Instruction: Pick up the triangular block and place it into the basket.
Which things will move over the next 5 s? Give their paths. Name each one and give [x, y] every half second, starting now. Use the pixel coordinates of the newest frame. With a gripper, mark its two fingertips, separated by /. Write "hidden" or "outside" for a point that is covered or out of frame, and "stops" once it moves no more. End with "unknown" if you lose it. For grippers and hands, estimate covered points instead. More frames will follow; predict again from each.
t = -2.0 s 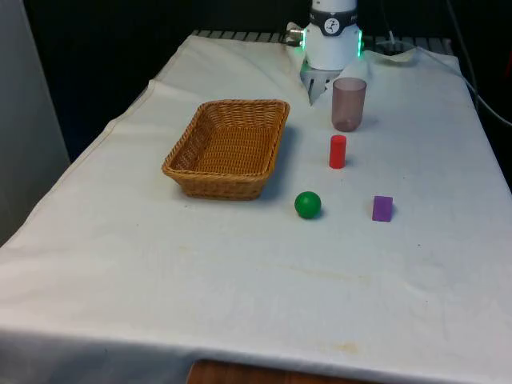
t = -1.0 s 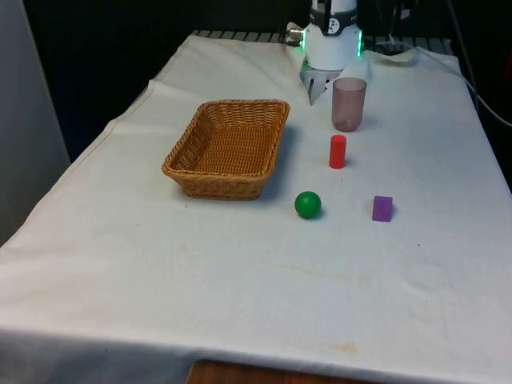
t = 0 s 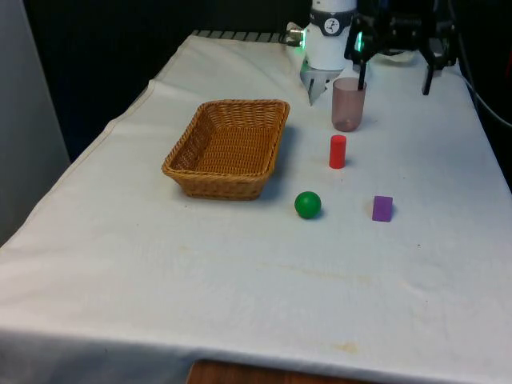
purple triangular block: [382, 209] [382, 209] [382, 209] [382, 209] [382, 209] [382, 209] [382, 209] [384, 206] [389, 188] [387, 160] [373, 134]
black two-finger gripper: [360, 90]/[425, 94] [361, 116]/[424, 121] [361, 143]/[423, 148] [359, 167]/[420, 171] [355, 186]/[414, 190] [358, 199]/[411, 202] [365, 206]/[401, 208] [371, 206]/[397, 208] [376, 189]/[401, 191] [374, 162]/[399, 163] [361, 137]/[385, 138]

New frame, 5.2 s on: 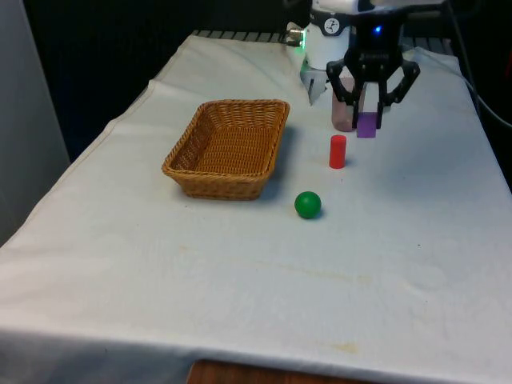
purple triangular block: [366, 125] [337, 116] [308, 107] [279, 103] [254, 111] [238, 125] [227, 139] [223, 147] [229, 147] [235, 146] [236, 151]
black two-finger gripper: [354, 128]/[378, 129] [326, 119]/[349, 120] [298, 110]/[320, 111] [269, 105]/[291, 107] [244, 112]/[264, 115] [229, 126]/[249, 129] [218, 139]/[238, 143] [210, 146]/[234, 152] [205, 144]/[239, 152] [201, 141]/[245, 152] [199, 132]/[248, 143]

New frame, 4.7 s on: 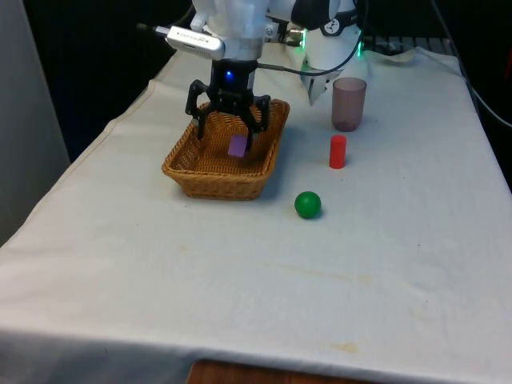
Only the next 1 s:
purple triangular block: [238, 146] [235, 156] [234, 160]
black two-finger gripper: [199, 139]/[248, 150] [199, 126]/[249, 137] [202, 110]/[253, 119]

